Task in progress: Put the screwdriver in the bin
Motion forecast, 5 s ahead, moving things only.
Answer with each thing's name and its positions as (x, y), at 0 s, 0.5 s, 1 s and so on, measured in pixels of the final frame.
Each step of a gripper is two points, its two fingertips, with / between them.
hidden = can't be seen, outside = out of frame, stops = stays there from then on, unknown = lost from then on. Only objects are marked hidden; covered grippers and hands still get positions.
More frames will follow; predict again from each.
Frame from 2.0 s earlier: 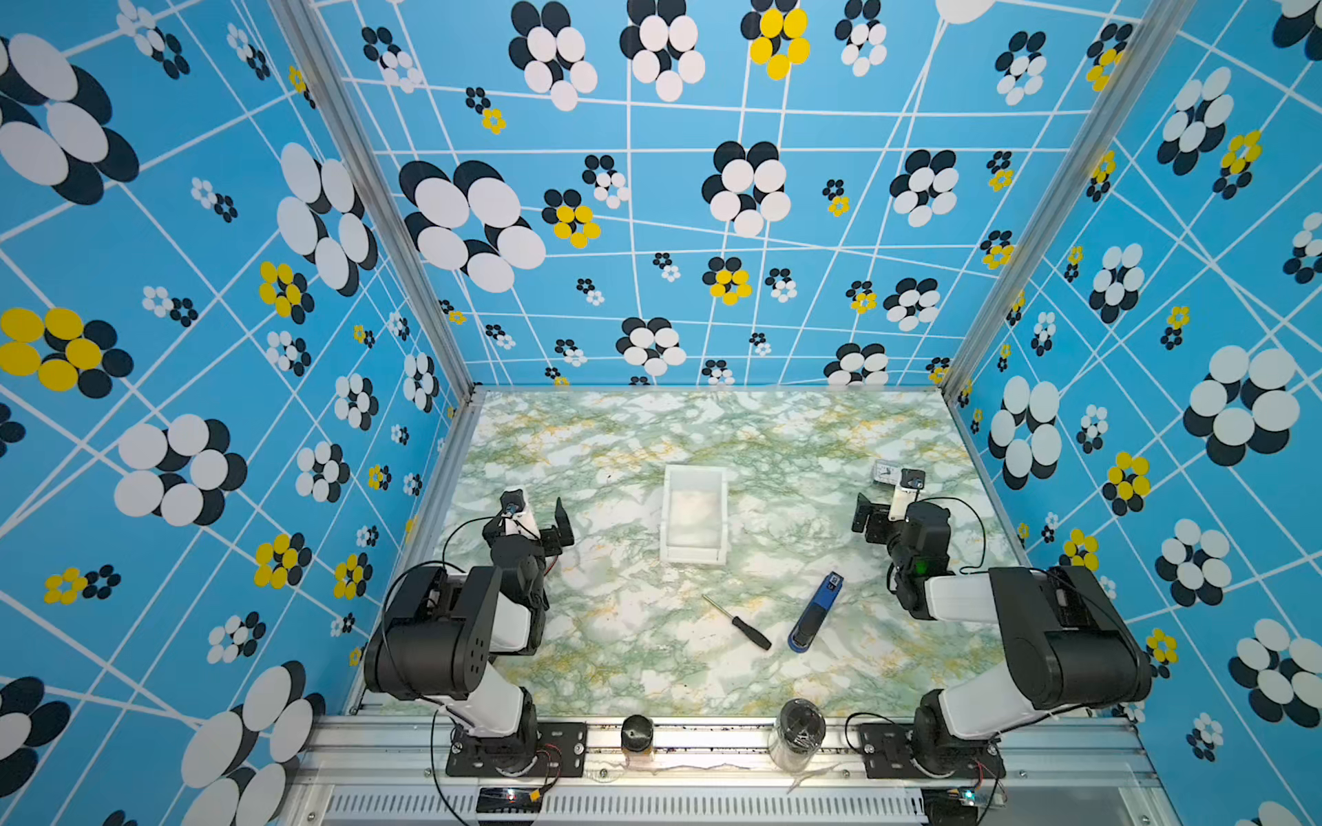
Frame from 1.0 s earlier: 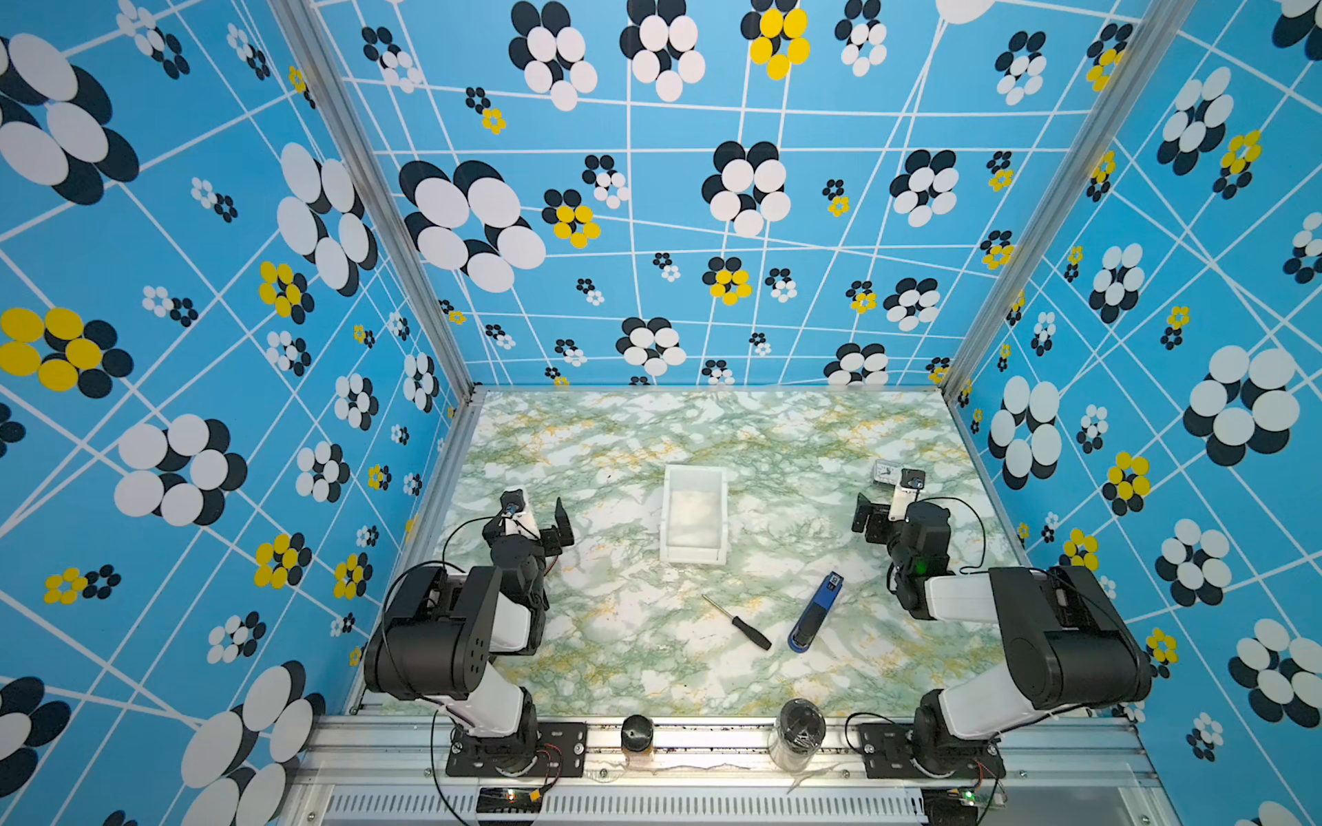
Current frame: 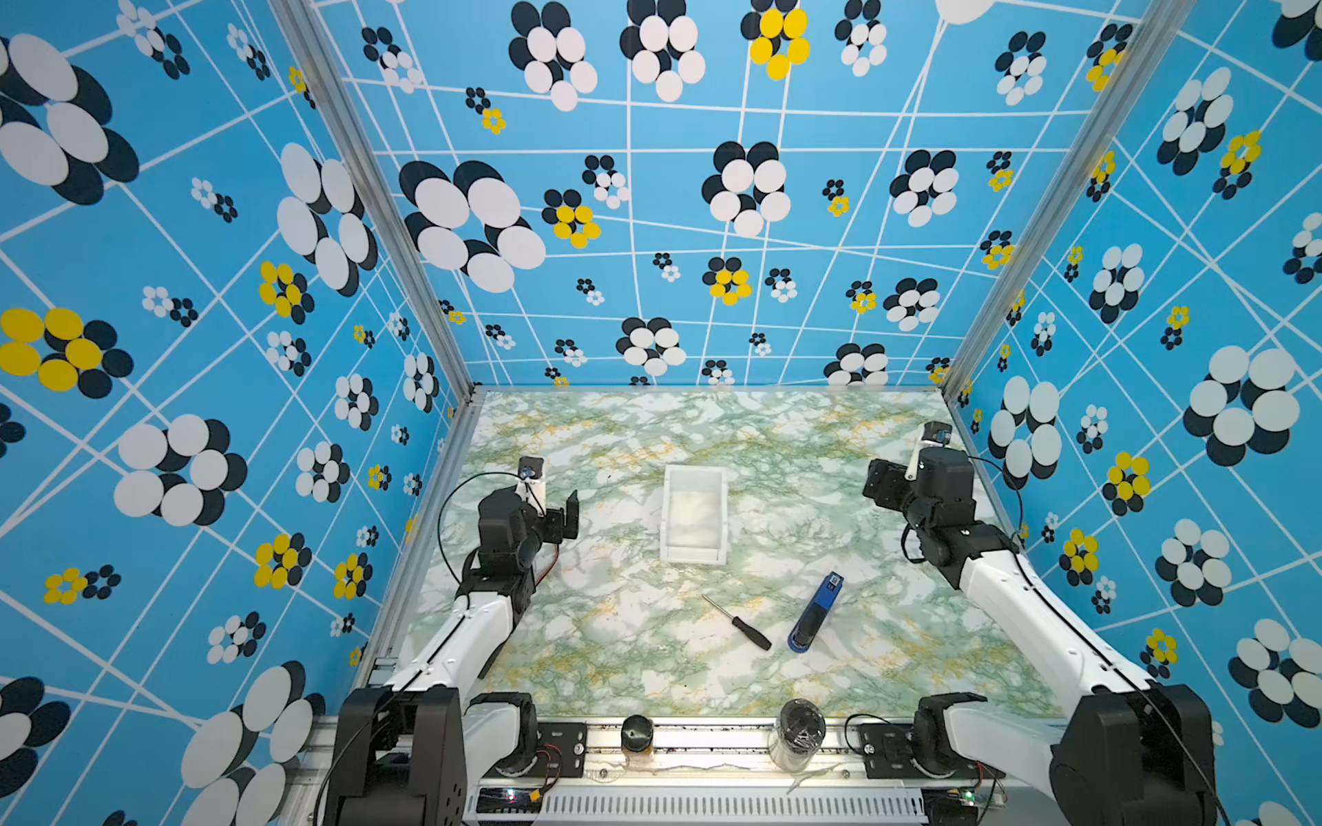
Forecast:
left gripper: (574, 491)/(533, 491) (570, 491)/(531, 489) (576, 491)/(537, 487) (587, 498)/(547, 491) (590, 496)/(551, 490) (591, 496)/(552, 489) (595, 498)/(556, 491) (602, 504)/(563, 496) stops
right gripper: (870, 467)/(905, 477) (770, 520)/(806, 518) (742, 601)/(775, 589) (740, 623)/(769, 609) (740, 631)/(765, 617) (743, 632)/(758, 622) (746, 631)/(756, 623) (750, 623)/(761, 614) (740, 591)/(750, 583) (716, 544)/(727, 538) (697, 522)/(710, 518)

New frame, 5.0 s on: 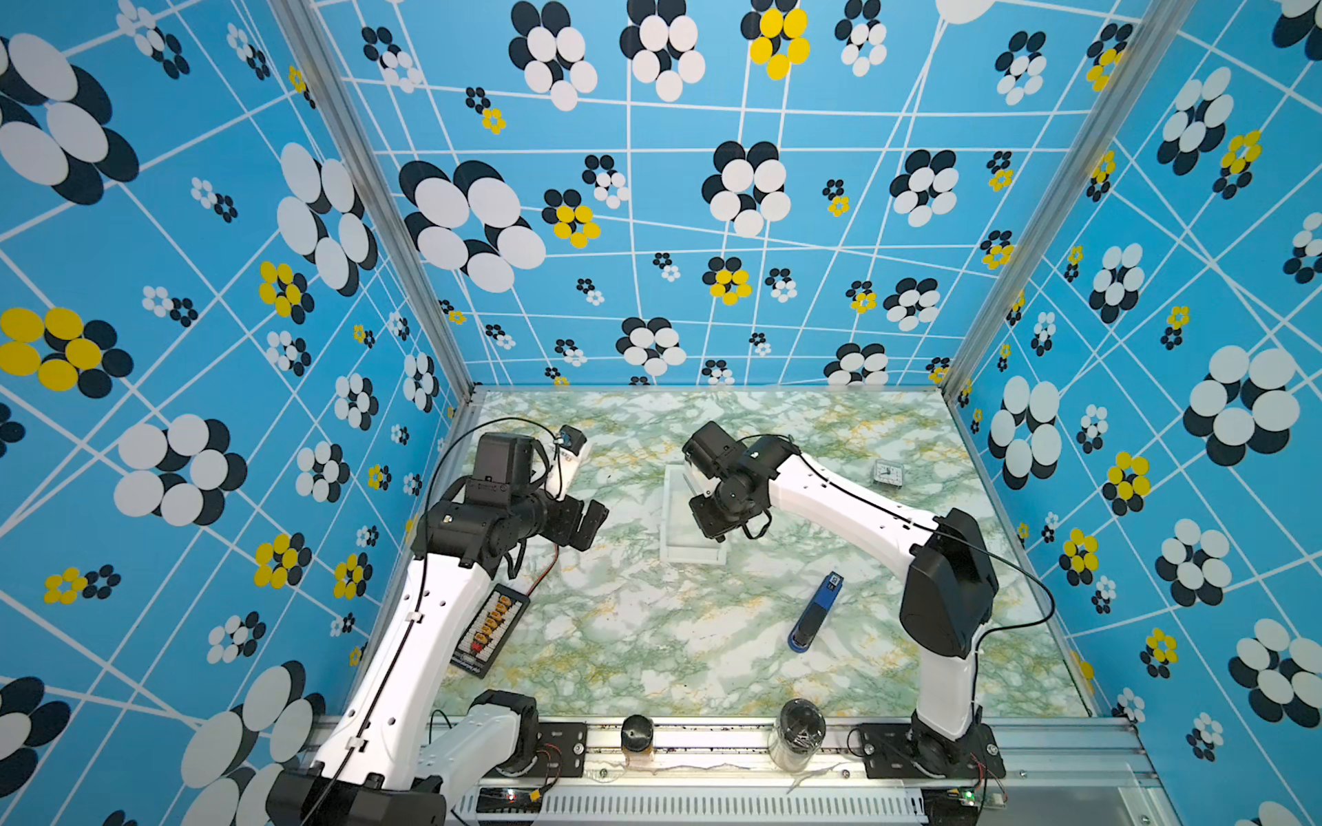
left gripper: (605, 508)/(566, 498) (605, 508)/(566, 498) (607, 508)/(568, 498) (609, 508)/(570, 498) (603, 511)/(563, 503) (594, 514)/(555, 509) (578, 506)/(539, 507) (574, 502)/(533, 504) stops
right gripper: (698, 522)/(711, 518) (688, 522)/(700, 518) (684, 529)/(696, 525) (678, 530)/(703, 523) (676, 499)/(706, 489) (763, 478)/(798, 479) (841, 487)/(878, 494) (878, 499)/(916, 511) (871, 497)/(910, 508) stops

